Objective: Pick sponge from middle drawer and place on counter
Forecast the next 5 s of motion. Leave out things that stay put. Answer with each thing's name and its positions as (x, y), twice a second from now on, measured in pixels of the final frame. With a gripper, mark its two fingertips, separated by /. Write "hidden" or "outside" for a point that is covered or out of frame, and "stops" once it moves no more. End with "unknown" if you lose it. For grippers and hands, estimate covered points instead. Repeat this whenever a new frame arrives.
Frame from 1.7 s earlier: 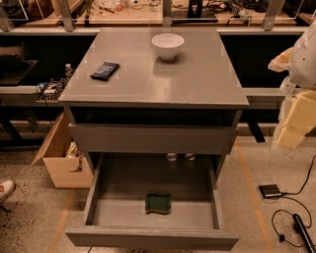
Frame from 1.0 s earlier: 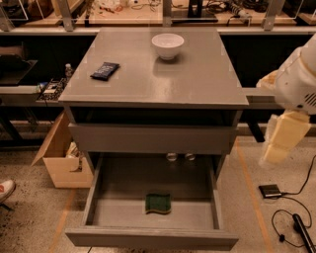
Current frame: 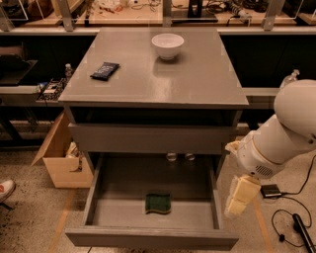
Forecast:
robot gripper with yellow fingers: (228, 215)/(226, 148) (223, 221)/(224, 157) (217, 226)/(223, 166) (198, 226)/(210, 174) (190, 224)/(204, 176) (187, 220)/(203, 174) (179, 218)/(196, 174) (170, 215)/(187, 174) (164, 216)/(181, 175) (160, 216)/(176, 176) (159, 218)/(174, 178)

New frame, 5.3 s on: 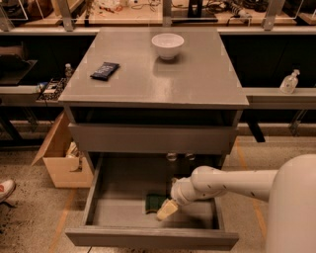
green and yellow sponge: (158, 204) (158, 204) (158, 204) (158, 204) (157, 204) (157, 199) (157, 194) (160, 187) (162, 180) (166, 173) (172, 166)
robot gripper with yellow fingers: (158, 219)/(172, 180) (155, 222)/(169, 183) (153, 223)/(167, 184) (152, 219)/(164, 190) (154, 213)/(161, 196) (154, 208)/(162, 191) (155, 204)/(162, 186) (157, 197)/(164, 178) (160, 191)/(166, 170) (164, 184)/(169, 163) (170, 178)/(176, 156)

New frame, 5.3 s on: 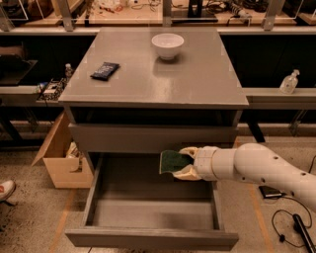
green and yellow sponge: (176, 162) (182, 142) (184, 128) (185, 118) (186, 107) (181, 81) (173, 64) (163, 56) (161, 51) (159, 51) (159, 56)
robot gripper with yellow fingers: (173, 174)/(180, 152) (180, 155)/(186, 130) (183, 142)/(188, 116) (184, 131)/(188, 104) (186, 119)/(189, 91) (183, 93)/(184, 66) (177, 76)/(175, 49) (168, 67)/(165, 41) (166, 63)/(162, 37) (163, 62)/(161, 35) (167, 65)/(163, 28)

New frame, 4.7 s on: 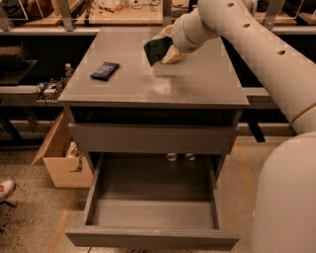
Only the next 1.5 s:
green and yellow sponge: (159, 50) (159, 59) (159, 67) (159, 73)
robot gripper with yellow fingers: (162, 62)/(160, 34) (169, 66)/(165, 24) (177, 71)/(169, 15) (181, 74)/(172, 8)

